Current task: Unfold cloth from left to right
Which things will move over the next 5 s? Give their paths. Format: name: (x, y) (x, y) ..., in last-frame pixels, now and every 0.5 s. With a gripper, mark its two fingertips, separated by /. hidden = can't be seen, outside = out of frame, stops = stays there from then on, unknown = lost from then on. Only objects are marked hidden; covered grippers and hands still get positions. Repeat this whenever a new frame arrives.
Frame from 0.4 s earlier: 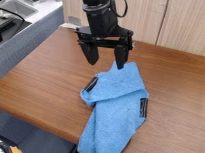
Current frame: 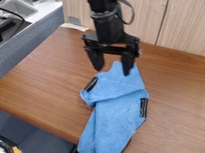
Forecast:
blue cloth: (114, 109) (114, 109) (114, 109) (115, 109) (116, 109) (115, 109) (111, 107) (108, 105) (103, 106) (100, 107) (99, 108)
black robot gripper: (98, 71)/(126, 75) (115, 86)/(142, 92) (131, 102)/(158, 109) (139, 108)/(163, 115) (143, 108)/(149, 111) (139, 105)/(143, 107) (117, 89)/(121, 90) (94, 72)/(98, 73) (72, 78)/(76, 78) (62, 88)/(66, 87) (57, 93)/(69, 91)

